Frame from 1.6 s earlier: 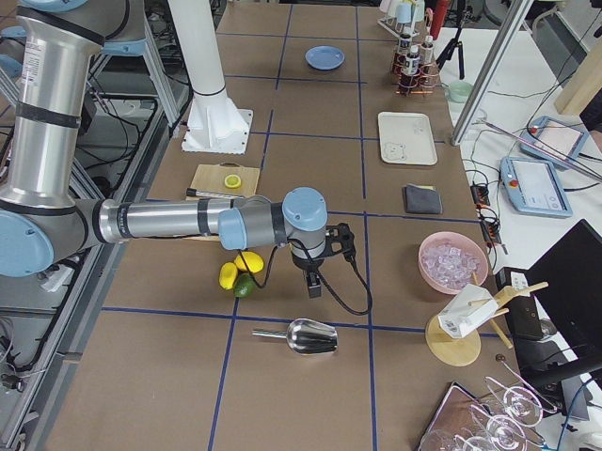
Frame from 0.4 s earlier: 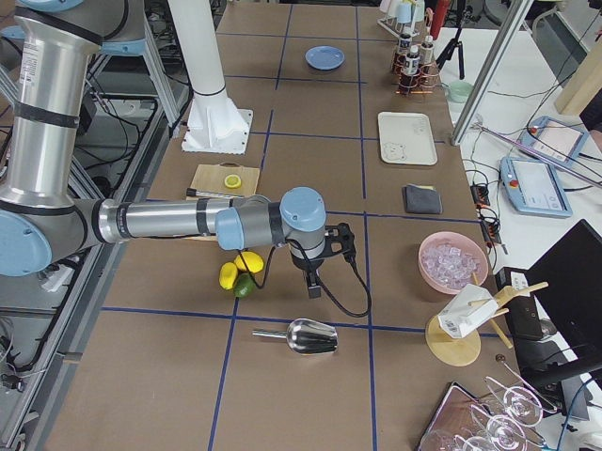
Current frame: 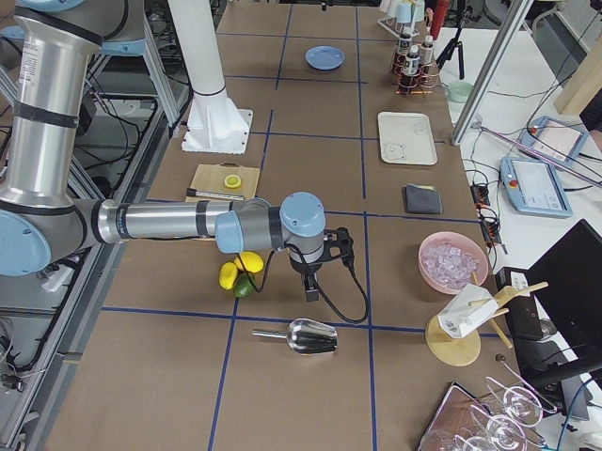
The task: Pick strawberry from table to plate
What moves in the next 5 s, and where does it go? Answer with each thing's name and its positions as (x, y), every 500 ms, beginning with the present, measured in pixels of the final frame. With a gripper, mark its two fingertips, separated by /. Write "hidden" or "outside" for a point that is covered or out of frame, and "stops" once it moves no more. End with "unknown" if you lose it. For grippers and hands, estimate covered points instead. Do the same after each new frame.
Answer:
blue plate: (325, 57) (325, 57) (325, 57) (325, 57) (324, 60) (323, 77) (322, 93) (316, 116) (312, 129) stops
robot's left gripper: (328, 8)/(321, 12) (328, 31)/(322, 34) (328, 45)/(324, 51) (326, 48)/(323, 53) (325, 51)/(324, 53) (328, 53)/(328, 53) (326, 74)/(326, 74) (309, 110)/(310, 110) (307, 120)/(307, 120) stops
robot's right gripper: (306, 263)/(311, 294) (304, 260)/(310, 291) (304, 259)/(309, 291) (304, 259)/(309, 290) (304, 258)/(310, 289) (305, 256)/(311, 287) (305, 256)/(311, 287) (305, 257)/(312, 287) (307, 253)/(315, 284) stops

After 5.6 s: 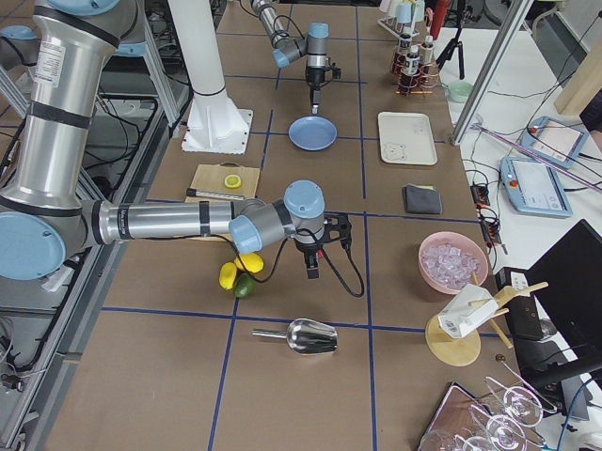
red strawberry: (320, 254) (320, 254) (320, 254) (320, 254) (320, 254) (320, 254) (315, 208) (311, 164) (310, 128) stops
robot's left gripper: (311, 112)/(312, 115) (311, 110)/(313, 112) (311, 109)/(313, 112) (311, 109)/(313, 112) (311, 109)/(313, 112) (311, 109)/(313, 112) (315, 104)/(317, 107) (333, 83)/(335, 86) (340, 58)/(340, 62) (343, 37)/(341, 42) (343, 31)/(340, 37)
robot's right gripper: (310, 244)/(313, 273) (310, 237)/(311, 261) (319, 238)/(321, 261) (322, 242)/(323, 263) (320, 243)/(321, 263) (319, 247)/(320, 259) (319, 222)/(320, 230) (314, 157)/(313, 164) (313, 125)/(312, 131) (316, 128)/(315, 133) (313, 132)/(311, 137)

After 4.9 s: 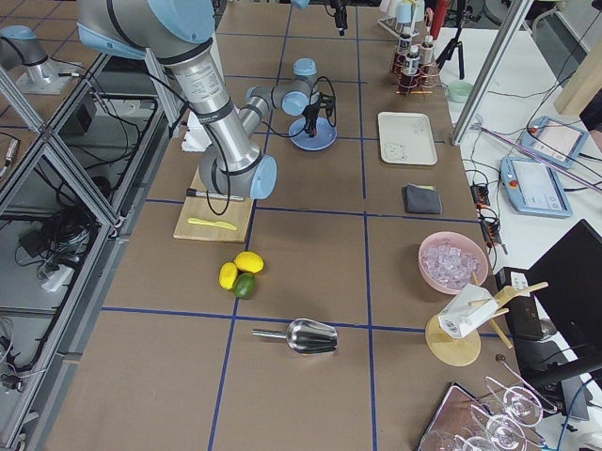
robot's left gripper: (343, 31)/(340, 37) (343, 30)/(340, 37) (343, 31)/(340, 37) (341, 22)/(335, 30) (343, 3)/(336, 12) outside outside outside outside outside outside
robot's right gripper: (313, 132)/(312, 137) (313, 132)/(311, 137) (315, 124)/(310, 139) (312, 130)/(307, 146) (315, 165)/(314, 184) (320, 222)/(323, 248) (308, 260)/(312, 290) (304, 265)/(307, 296) stops

